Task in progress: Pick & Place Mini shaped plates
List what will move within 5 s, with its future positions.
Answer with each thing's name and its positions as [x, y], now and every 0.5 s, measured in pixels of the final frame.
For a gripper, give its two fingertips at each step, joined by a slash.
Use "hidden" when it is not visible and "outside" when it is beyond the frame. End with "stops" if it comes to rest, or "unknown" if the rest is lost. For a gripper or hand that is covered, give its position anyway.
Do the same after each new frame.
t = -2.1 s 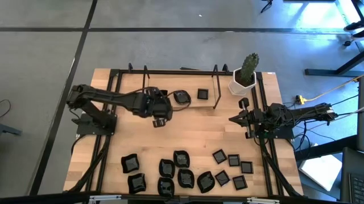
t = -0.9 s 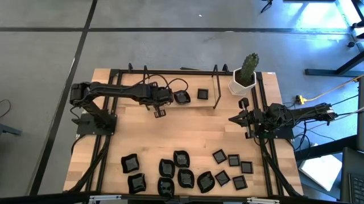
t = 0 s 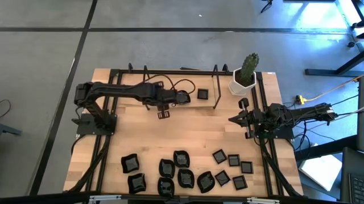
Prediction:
robot's left gripper: [165, 98]/[166, 103] [167, 113]/[167, 118] [153, 111]/[153, 111] [154, 115]/[154, 115] [154, 115]/[154, 115] [154, 115]/[154, 115] stops
robot's right gripper: [228, 120]/[228, 120] [228, 121]/[228, 121] [227, 117]/[227, 117] [227, 117]/[227, 117] [227, 117]/[227, 117] [227, 117]/[227, 117] [227, 117]/[227, 117] [226, 118]/[226, 117] [209, 132]/[209, 131] [190, 145]/[189, 143] [186, 154]/[186, 147]

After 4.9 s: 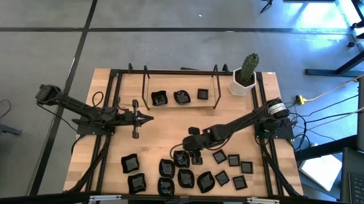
black leaf-shaped plate: [181, 159] [182, 158] [182, 158] [182, 158] [183, 158] [181, 147] [180, 114] [181, 92] [182, 97] stops
robot's right gripper: [186, 154]/[186, 147] [186, 153]/[186, 146] [185, 155]/[186, 149] [185, 156]/[185, 149] [184, 152]/[184, 152] [182, 145]/[182, 145] [181, 107]/[181, 107] [183, 85]/[183, 85] [182, 90]/[182, 90] [184, 88]/[184, 88] [183, 87]/[184, 83]

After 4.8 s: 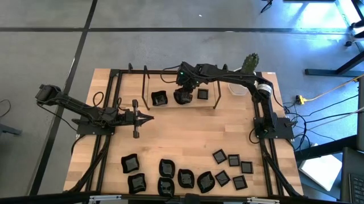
robot's right gripper: [183, 89]/[184, 87] [183, 85]/[184, 81] [177, 102]/[177, 101] [222, 114]/[222, 114] [227, 132]/[227, 132] [230, 128]/[230, 127] [229, 130]/[229, 130] [228, 134]/[228, 134] [226, 136]/[226, 135] [212, 146]/[212, 145] [221, 165]/[221, 165]

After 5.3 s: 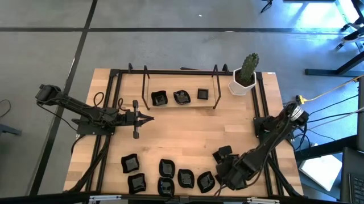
small black square plate: [220, 156] [220, 156] [220, 156] [219, 155] [219, 149] [222, 139] [225, 129] [218, 113] hidden hidden hidden
robot's right gripper: [221, 169]/[221, 166] [221, 169]/[219, 162] [220, 166]/[218, 161] [219, 162]/[218, 159] [213, 159]/[213, 159] [218, 148]/[218, 148] [225, 134]/[225, 134] [217, 118]/[217, 118] [208, 93]/[208, 93] [201, 88]/[201, 88] [201, 89]/[201, 89]

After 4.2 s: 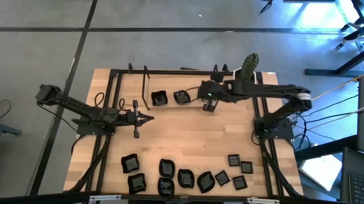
robot's right gripper: [204, 90]/[204, 90] [201, 88]/[201, 88] [201, 90]/[201, 90] [201, 91]/[201, 91] [202, 91]/[202, 91] [202, 91]/[202, 91] [201, 93]/[202, 90] [200, 97]/[201, 94] [201, 98]/[202, 95] [199, 88]/[200, 85] [201, 85]/[202, 83]

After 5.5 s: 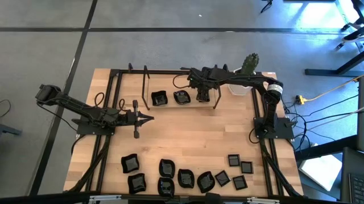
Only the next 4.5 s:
robot's right gripper: [201, 87]/[202, 84] [202, 88]/[203, 85] [202, 87]/[203, 84] [203, 88]/[203, 85] [205, 83]/[205, 80] [206, 97]/[205, 94] [204, 94]/[204, 89] stops

